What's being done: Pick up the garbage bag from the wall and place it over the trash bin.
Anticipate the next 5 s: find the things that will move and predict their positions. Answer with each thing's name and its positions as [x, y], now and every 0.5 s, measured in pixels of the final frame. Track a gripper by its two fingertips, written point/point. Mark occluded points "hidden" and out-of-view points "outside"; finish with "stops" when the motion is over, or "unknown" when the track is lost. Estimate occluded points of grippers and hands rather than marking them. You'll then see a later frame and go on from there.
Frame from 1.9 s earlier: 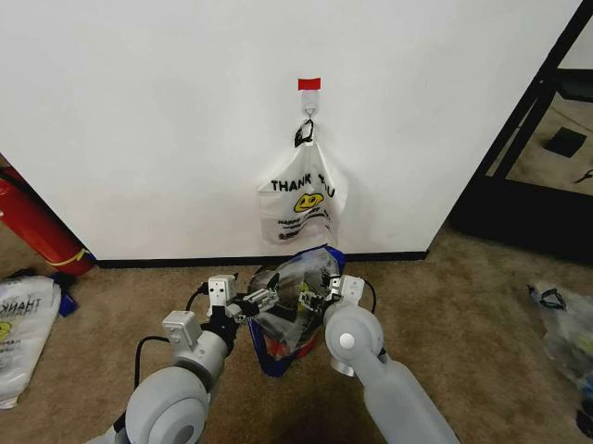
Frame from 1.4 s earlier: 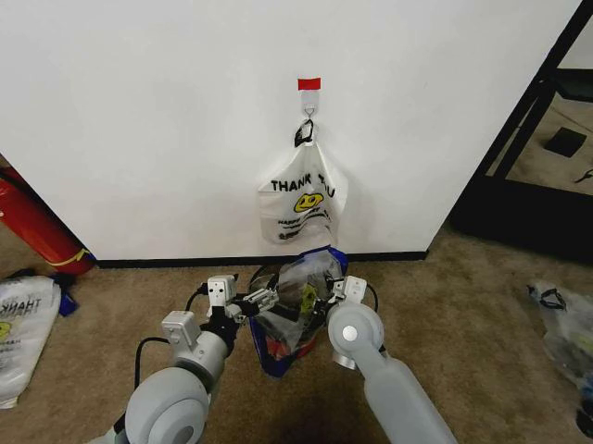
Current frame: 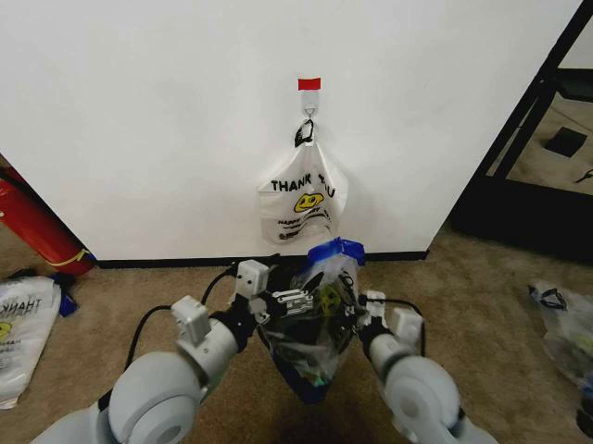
translucent smiley bag with blue handles: [314, 318] [329, 313] [332, 312] [334, 311] [335, 310] [335, 310] [331, 308] [322, 306] [317, 308] [315, 307] [321, 302]
red trash bin with black rim: [307, 319] [319, 312] [320, 311] [322, 310] [322, 309] [322, 309] [318, 310] [312, 313] [310, 314] [313, 308] [322, 297]
robot's left gripper: [280, 257]/[319, 274] [294, 254]/[331, 271] [295, 252]/[326, 266] [302, 251]/[329, 264] [306, 248]/[329, 259] [316, 252]/[319, 253] [310, 236]/[310, 237] [284, 223]/[285, 223] [257, 229]/[257, 229] [247, 240]/[247, 240] [240, 235]/[248, 238]
robot's right gripper: [344, 300]/[343, 300] [362, 292]/[362, 292] [365, 292]/[365, 292] [365, 292]/[365, 292] [366, 289]/[366, 289] [366, 289]/[366, 289] [363, 291]/[363, 291] [355, 297]/[355, 297] [352, 294]/[352, 294] [359, 281]/[358, 281] [365, 280]/[364, 280]

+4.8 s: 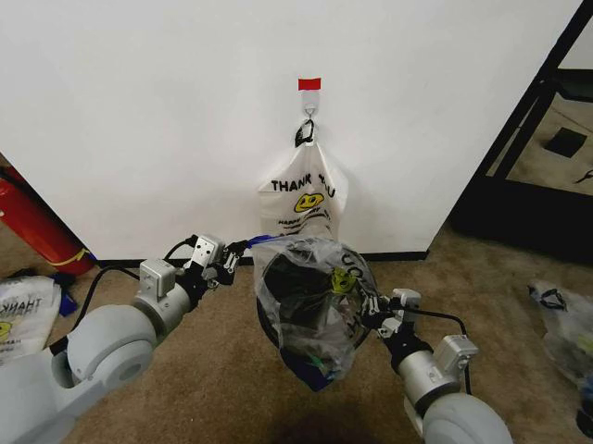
translucent smiley bag with blue handles: [314, 305] [331, 298] [353, 290] [349, 289] [332, 288] [327, 287] [327, 285] [329, 283] [334, 281] stops
red trash bin with black rim: [316, 302] [330, 290] [353, 285] [349, 284] [332, 283] [328, 282] [328, 281] [330, 280] [334, 277] stops
robot's left gripper: [245, 242]/[245, 242] [233, 228]/[254, 237] [249, 259]/[284, 273] [282, 270]/[307, 285] [278, 273]/[304, 290] [279, 276]/[296, 287] [282, 280]/[284, 282] [275, 274]/[275, 274] [261, 274]/[262, 274] [273, 261]/[288, 268] [276, 266]/[281, 268]
robot's right gripper: [360, 280]/[360, 280] [374, 279]/[373, 279] [397, 278]/[397, 278] [391, 282]/[391, 282] [374, 280]/[374, 280] [371, 279]/[371, 279] [372, 279]/[372, 279] [373, 280]/[373, 280] [379, 278]/[379, 278] [382, 279]/[382, 279] [377, 279]/[377, 279]

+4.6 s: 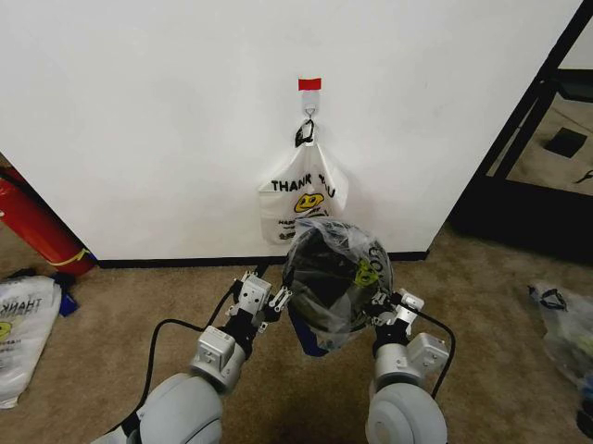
translucent smiley bag with blue handles: [339, 282] [335, 282] [331, 282] [330, 283] [337, 281] [346, 279] [347, 275] [347, 272] [347, 271] [347, 269] [341, 270]
red trash bin with black rim: [339, 277] [336, 277] [332, 277] [332, 277] [339, 275] [348, 274] [350, 271] [349, 269] [348, 267] [349, 268] [344, 272]
robot's left gripper: [271, 260]/[291, 269] [277, 268]/[278, 268] [270, 267]/[270, 267] [266, 273]/[266, 273] [265, 269]/[269, 271] [242, 260]/[269, 266] [272, 308]/[299, 298] [280, 319]/[302, 313] [295, 316]/[301, 314] [292, 304]/[292, 304] [287, 294]/[287, 294]
robot's right gripper: [381, 280]/[381, 280] [377, 280]/[377, 280] [377, 280]/[377, 280] [377, 278]/[377, 278] [375, 281]/[374, 281] [395, 289]/[395, 289] [383, 287]/[383, 286] [389, 282]/[389, 282] [388, 282]/[388, 282] [388, 285]/[388, 285] [383, 289]/[383, 289]

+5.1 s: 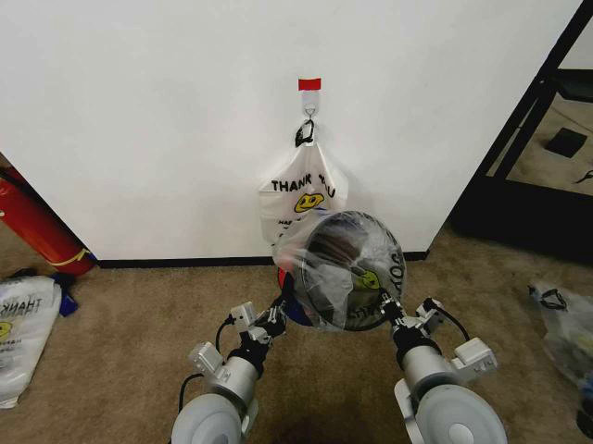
translucent smiley bag with blue handles: [340, 270] [343, 270] [342, 272] [341, 274] [343, 272] [345, 269] [348, 266] [354, 266] [360, 265] stops
red trash bin with black rim: [344, 272] [346, 272] [345, 273] [345, 274] [347, 272] [349, 270] [352, 267] [357, 267] [361, 267] stops
robot's left gripper: [287, 294]/[287, 294] [281, 297]/[291, 296] [249, 283]/[282, 282] [286, 288]/[306, 292] [310, 294]/[310, 294] [325, 282]/[325, 282] [340, 268]/[341, 268] [372, 275]/[372, 275] [366, 257]/[366, 257] [354, 255]/[354, 255] [370, 251]/[370, 251]
robot's right gripper: [382, 290]/[382, 289] [383, 289]/[383, 288] [393, 286]/[393, 286] [392, 282]/[392, 282] [374, 271]/[374, 271] [379, 271]/[379, 271] [398, 259]/[398, 259] [408, 243]/[408, 243] [402, 248]/[402, 248] [414, 261]/[414, 261] [411, 258]/[411, 258]

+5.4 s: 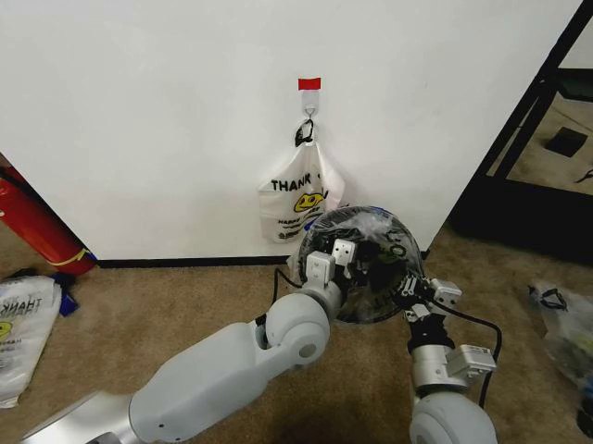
red trash bin with black rim: [360, 265] [362, 266] [360, 267] [357, 267] [355, 267] [355, 269] [357, 270] [356, 269] [354, 269] [352, 270] [351, 273]
robot's left gripper: [361, 256]/[361, 256] [369, 245]/[369, 245] [377, 244]/[377, 244] [370, 251]/[370, 251] [372, 250]/[372, 251] [347, 254]/[348, 255] [354, 252]/[354, 252] [366, 266]/[366, 266] [379, 274]/[379, 274] [373, 255]/[373, 256] [375, 242]/[375, 242]
robot's right gripper: [408, 255]/[408, 255] [412, 258]/[412, 258] [408, 260]/[408, 260] [404, 266]/[404, 266] [394, 275]/[394, 275] [396, 272]/[396, 272] [401, 268]/[401, 268] [407, 259]/[407, 259] [400, 259]/[400, 259] [400, 263]/[400, 263] [400, 271]/[400, 271]

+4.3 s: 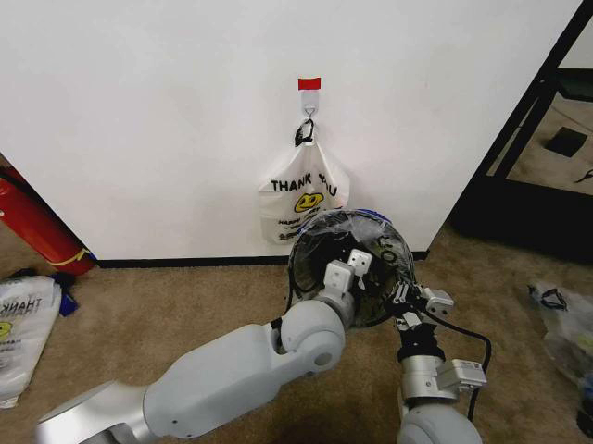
translucent smiley bag with blue handles: [351, 268] [350, 272] [349, 275] [355, 272] [351, 272] [350, 273] [356, 269] [355, 270] [338, 281] [319, 293] [299, 305]
red trash bin with black rim: [352, 269] [351, 272] [350, 275] [356, 272] [353, 272] [353, 271] [357, 268] [356, 270] [339, 281] [319, 294] [300, 307]
robot's left gripper: [373, 263]/[373, 263] [376, 251]/[376, 251] [365, 242]/[365, 242] [368, 246]/[368, 246] [364, 242]/[365, 242] [370, 260]/[370, 260] [325, 252]/[335, 255] [262, 260]/[294, 264] [231, 277]/[273, 277] [223, 277]/[264, 272] [224, 282]/[265, 277]
robot's right gripper: [400, 261]/[400, 261] [401, 266]/[401, 266] [398, 271]/[398, 271] [405, 269]/[405, 269] [398, 272]/[397, 272] [396, 275]/[395, 275] [399, 275]/[399, 274] [394, 280]/[394, 280] [358, 309]/[358, 309] [340, 303]/[338, 301] [349, 313]/[334, 301]

